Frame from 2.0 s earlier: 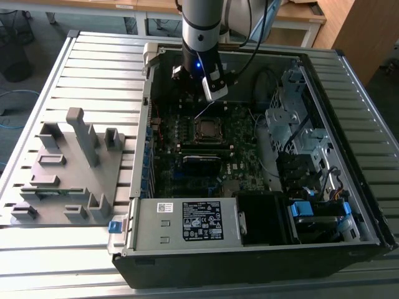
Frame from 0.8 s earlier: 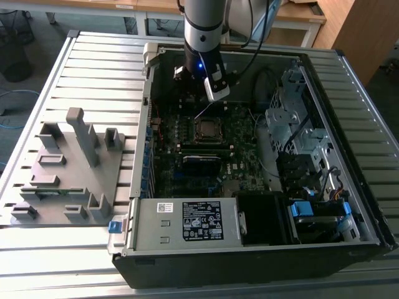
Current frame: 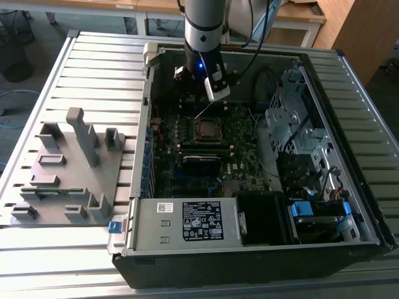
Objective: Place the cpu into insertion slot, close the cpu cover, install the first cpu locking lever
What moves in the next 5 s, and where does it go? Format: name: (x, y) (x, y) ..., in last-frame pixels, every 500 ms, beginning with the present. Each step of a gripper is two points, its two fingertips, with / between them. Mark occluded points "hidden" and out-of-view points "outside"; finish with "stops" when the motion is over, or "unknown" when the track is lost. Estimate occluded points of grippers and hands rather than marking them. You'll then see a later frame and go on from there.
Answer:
robot gripper: (198, 105)/(200, 105) (198, 105)/(200, 105) (198, 105)/(201, 105) (200, 105)/(202, 105) (202, 106)/(205, 106) (203, 106)/(206, 106) (204, 107)/(206, 107) stops

